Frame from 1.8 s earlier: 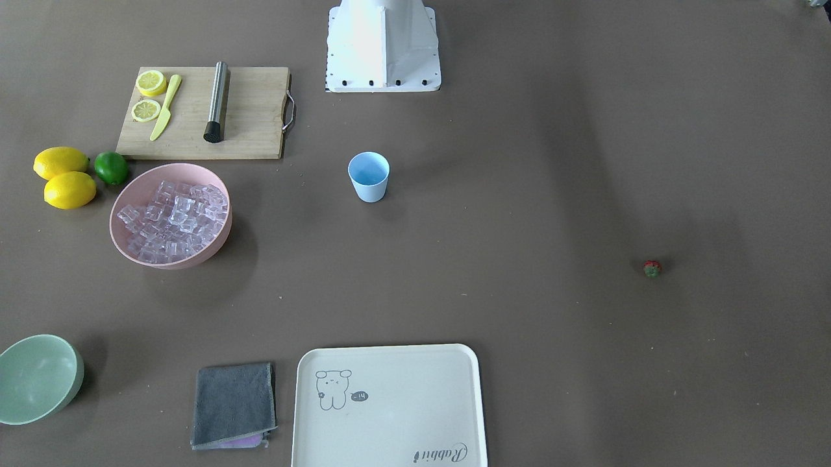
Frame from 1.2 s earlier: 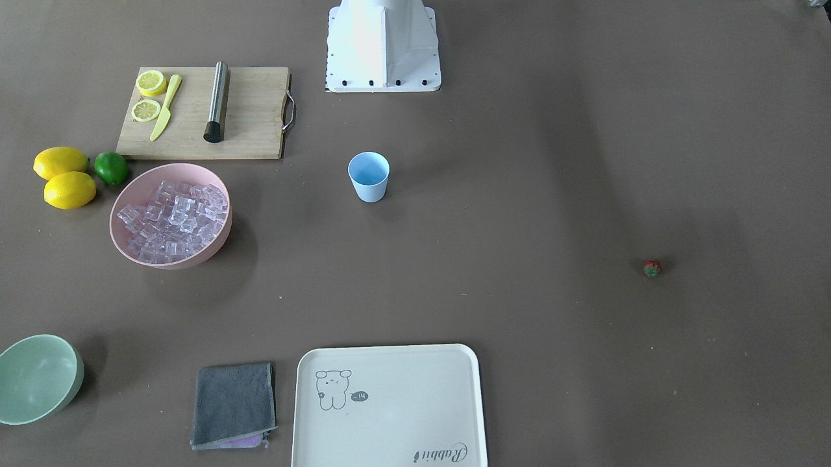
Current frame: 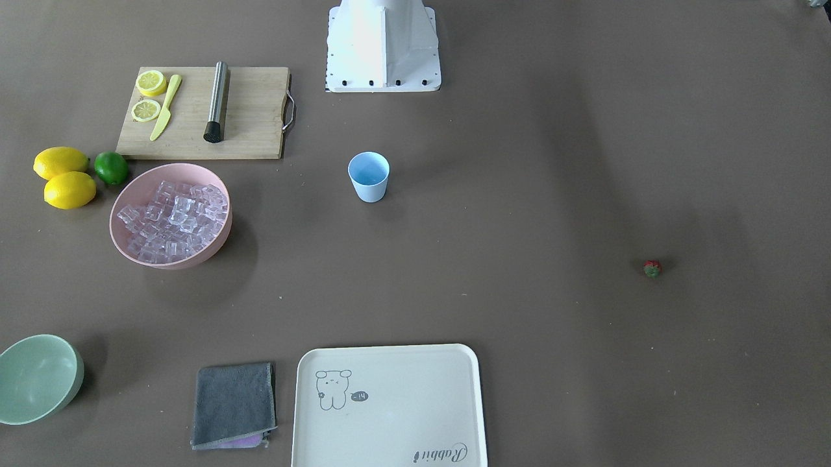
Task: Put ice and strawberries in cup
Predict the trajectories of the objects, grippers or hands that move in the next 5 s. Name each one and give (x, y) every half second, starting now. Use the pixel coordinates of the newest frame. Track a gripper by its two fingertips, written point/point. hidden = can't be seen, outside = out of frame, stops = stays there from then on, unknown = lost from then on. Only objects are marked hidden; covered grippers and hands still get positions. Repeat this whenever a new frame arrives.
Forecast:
robot's right gripper: outside outside outside (67, 186)/(17, 194) (139, 195)/(89, 200) (179, 194)/(137, 197) (190, 192)/(153, 195) (189, 196)/(162, 198) (191, 196)/(167, 198) (194, 198)/(171, 200) (195, 200)/(174, 202)

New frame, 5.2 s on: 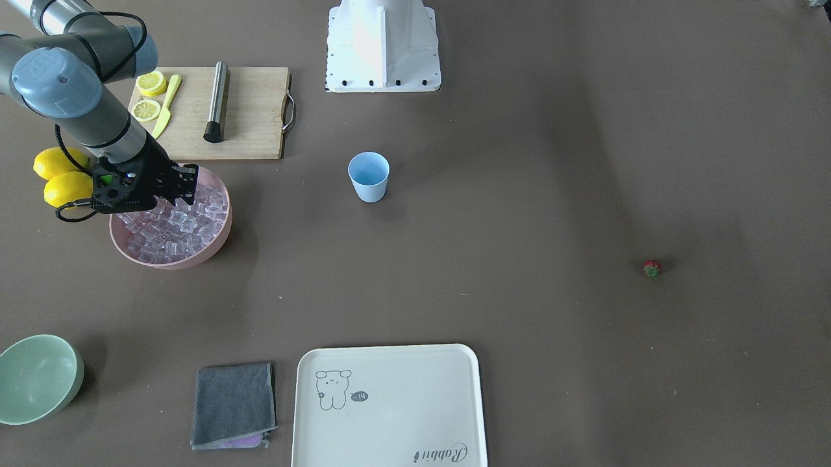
clear ice cube: (183, 205) (225, 189) (267, 172) (324, 158) (364, 156) (367, 169) (370, 182) stops
robot's right gripper: (194, 200)/(175, 202) (191, 196)/(180, 197) (241, 174)/(230, 175) (342, 151)/(331, 151) (372, 148)/(361, 149) (376, 154)/(355, 154) (357, 168)/(329, 168) (283, 191)/(252, 191) (202, 207)/(175, 197) (171, 221)/(155, 198) (154, 230)/(147, 207)

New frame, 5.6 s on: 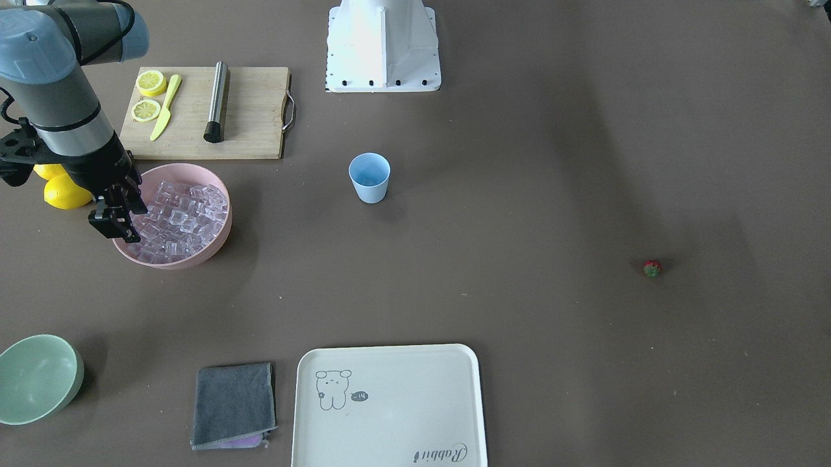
clear ice cube: hidden (129, 215) hidden hidden hidden (131, 214) (130, 214) (126, 212) (195, 189) (307, 155) (348, 151)
robot's right gripper: (130, 240)/(138, 214) (122, 237)/(139, 213) (143, 227)/(156, 204) (143, 224)/(156, 202) (128, 218)/(142, 197) (125, 220)/(139, 199) (127, 216)/(135, 203) (120, 212)/(127, 202) (206, 191)/(211, 181) (327, 150)/(327, 140) (366, 143)/(364, 134)

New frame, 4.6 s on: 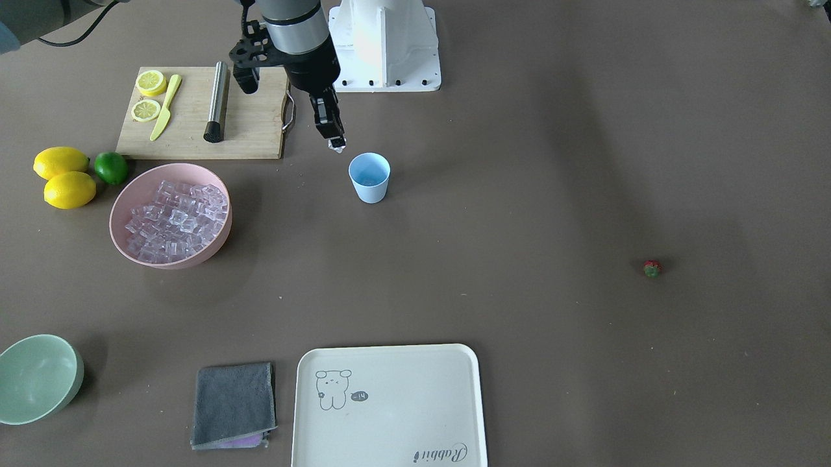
clear ice cube: (338, 145) (351, 153) (365, 161) (370, 171) (373, 180) stops
robot's right gripper: (346, 144)/(345, 134) (366, 146)/(364, 137) (366, 158)/(364, 149) (367, 165)/(363, 147) (343, 173)/(335, 154) (278, 189)/(259, 168) (235, 196)/(193, 178) (200, 200)/(150, 198) (190, 216)/(143, 220) (184, 220)/(156, 223) (189, 218)/(161, 221)

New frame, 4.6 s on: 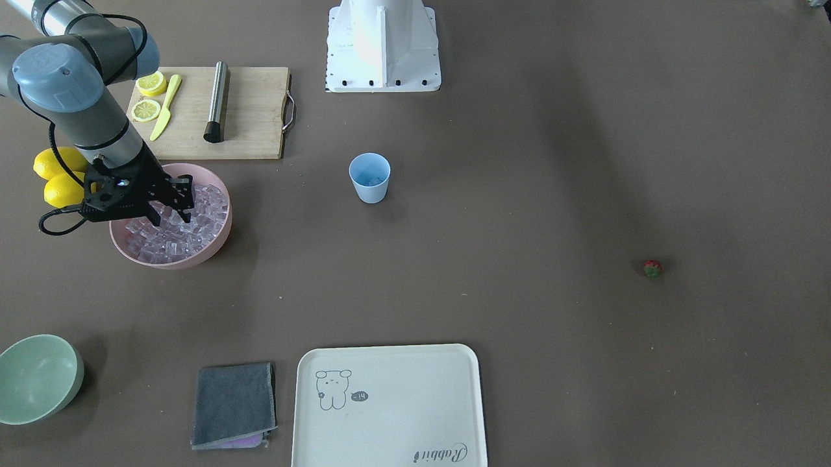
clear ice cube: (178, 218) (178, 218) (177, 219) (174, 217) (179, 213) (222, 203) (276, 186) (330, 169) (365, 160) (366, 167) (367, 173)
robot's right gripper: (186, 219)/(158, 222) (190, 218)/(162, 221) (188, 217)/(168, 219) (187, 216)/(170, 218) (182, 211)/(166, 213) (215, 203)/(202, 205) (313, 175)/(300, 176) (361, 157)/(349, 159) (371, 161)/(359, 162) (376, 162)/(354, 164) (339, 164)/(288, 169)

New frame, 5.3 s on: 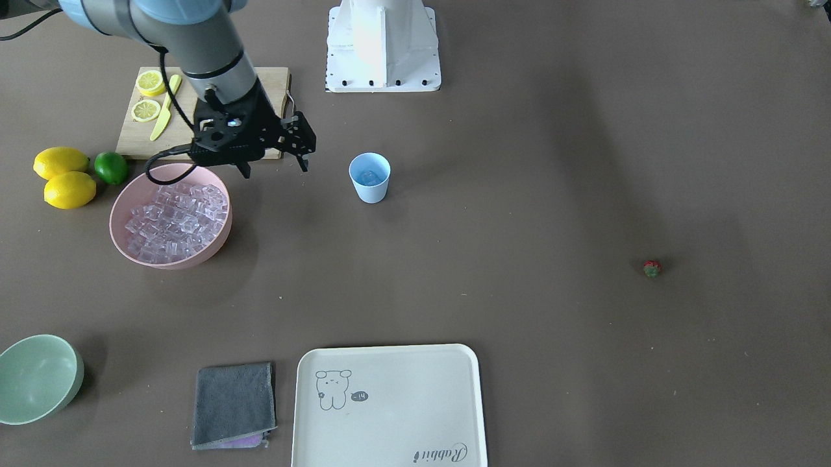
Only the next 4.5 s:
red strawberry: (652, 269) (652, 269) (652, 269) (652, 269) (652, 269) (652, 269) (652, 269) (652, 269) (644, 268) (632, 267)
robot's left gripper: outside outside outside/(781, 185) (744, 250)/(693, 232) (694, 278)/(651, 258) (676, 275)/(640, 257) (672, 276)/(641, 261) (667, 277)/(639, 263) (661, 275)/(644, 266) (653, 273)/(638, 266)
robot's right gripper: (255, 176)/(200, 184) (122, 188)/(61, 202) (16, 174)/outside outside outside outside outside stops

